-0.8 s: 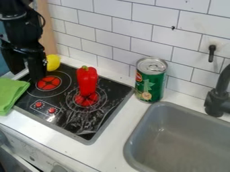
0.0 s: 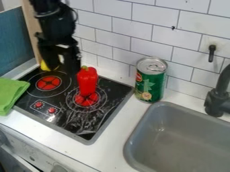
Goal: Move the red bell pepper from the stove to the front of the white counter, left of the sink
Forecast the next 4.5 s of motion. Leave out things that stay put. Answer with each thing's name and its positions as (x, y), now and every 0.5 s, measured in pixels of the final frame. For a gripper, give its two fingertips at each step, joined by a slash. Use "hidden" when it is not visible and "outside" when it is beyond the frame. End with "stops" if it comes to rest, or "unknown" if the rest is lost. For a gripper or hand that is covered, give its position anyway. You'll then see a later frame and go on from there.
red bell pepper: (87, 80) (87, 80) (87, 80) (90, 80) (93, 78) (87, 103) (83, 134) (90, 142) (95, 144) (98, 146)
black robot gripper: (53, 70)/(73, 76) (62, 69)/(81, 76) (71, 69)/(89, 76) (78, 69)/(92, 74) (84, 69)/(92, 72) (79, 93)/(84, 95) (75, 123)/(80, 126) (78, 128)/(86, 134) (76, 125)/(89, 136) (74, 122)/(92, 138)

